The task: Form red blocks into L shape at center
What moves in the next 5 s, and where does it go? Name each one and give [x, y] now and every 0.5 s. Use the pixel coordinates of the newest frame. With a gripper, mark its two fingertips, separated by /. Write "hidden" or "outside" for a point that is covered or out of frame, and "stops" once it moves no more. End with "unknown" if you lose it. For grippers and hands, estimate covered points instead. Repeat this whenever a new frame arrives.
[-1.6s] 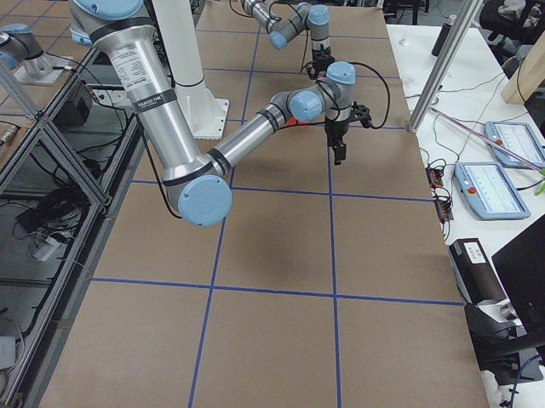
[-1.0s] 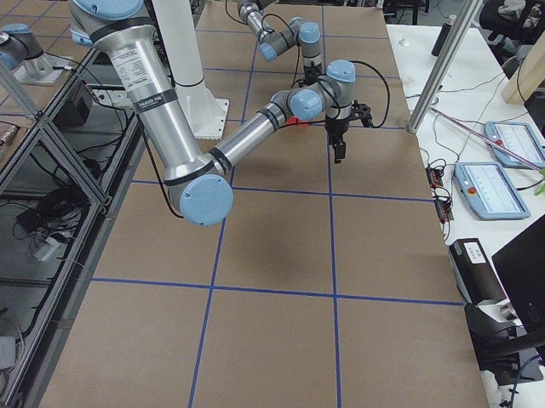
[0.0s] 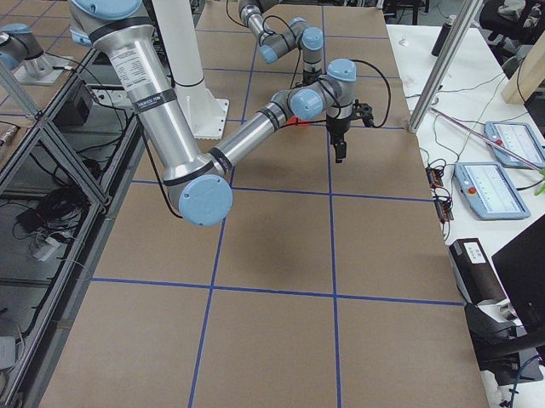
robot's left gripper: [315, 101]/[305, 102] [311, 104]/[300, 105] [307, 108]/[297, 108] stops

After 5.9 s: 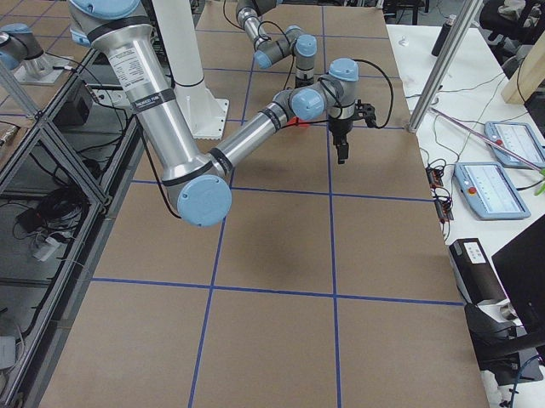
robot's left gripper: [310, 108]/[292, 108] [315, 100]/[296, 100] [329, 75]/[311, 78] [339, 43]/[326, 50] [335, 9]/[329, 15] outside/[319, 1] outside outside stops
robot's right gripper: [336, 145]/[341, 163] [336, 145]/[340, 162] [336, 145]/[340, 163] [335, 146]/[339, 164] [341, 155]/[347, 173] [336, 196]/[346, 218] [306, 242]/[313, 269] [298, 250]/[303, 278] stops

